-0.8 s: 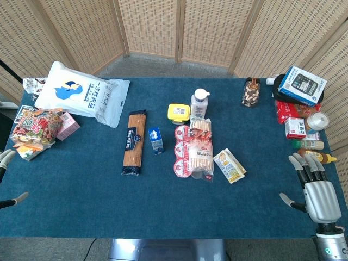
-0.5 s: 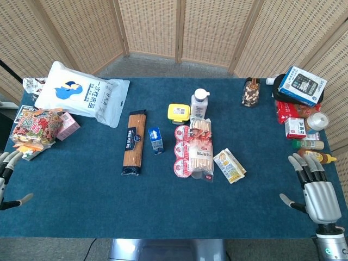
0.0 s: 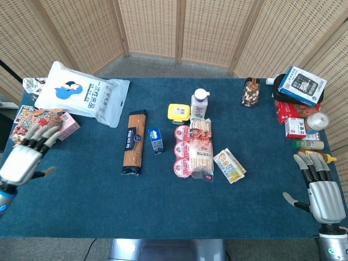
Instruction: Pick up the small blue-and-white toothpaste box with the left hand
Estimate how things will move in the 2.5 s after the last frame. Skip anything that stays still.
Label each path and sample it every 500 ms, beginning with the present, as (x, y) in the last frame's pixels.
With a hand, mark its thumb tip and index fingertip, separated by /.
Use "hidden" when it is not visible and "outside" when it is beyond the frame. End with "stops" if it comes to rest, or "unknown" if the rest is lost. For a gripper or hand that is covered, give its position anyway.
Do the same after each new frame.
small blue-and-white toothpaste box: (156, 140) (156, 140) (156, 140) (156, 140) (154, 138) (145, 124)
left robot hand: (55, 168)/(61, 132) (104, 158)/(109, 119) (136, 152)/(147, 115) (152, 150)/(161, 119) (158, 146)/(161, 126) (150, 133)/(147, 118)
right robot hand: (284, 193)/(295, 156) (285, 192)/(296, 154) (287, 191)/(298, 154) (289, 191)/(302, 153) stops

